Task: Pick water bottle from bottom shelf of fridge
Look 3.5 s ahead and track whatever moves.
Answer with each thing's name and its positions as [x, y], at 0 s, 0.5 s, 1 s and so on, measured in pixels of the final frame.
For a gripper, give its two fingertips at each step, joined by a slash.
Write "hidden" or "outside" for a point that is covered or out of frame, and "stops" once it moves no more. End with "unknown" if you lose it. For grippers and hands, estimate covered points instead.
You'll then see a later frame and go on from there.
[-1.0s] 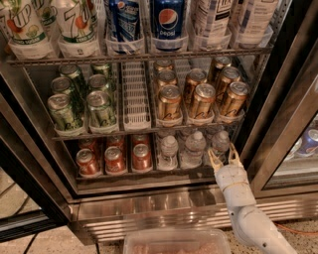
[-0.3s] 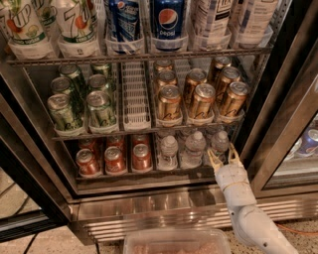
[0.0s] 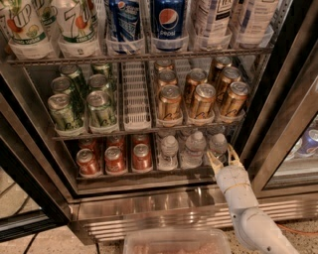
clear water bottle: [216, 149] [215, 150] [216, 152] [218, 154] [212, 165] [199, 185] [185, 202] [176, 212]
clear water bottle: [213, 136] [214, 139] [216, 142] [218, 145] [219, 148] stops
robot gripper: [208, 152]/[229, 145] [206, 151]/[227, 143] [207, 153]/[228, 144] [209, 156]/[231, 146] [203, 168]/[225, 156] [192, 192]/[211, 172] [181, 213]/[197, 186] [174, 227]/[189, 194]

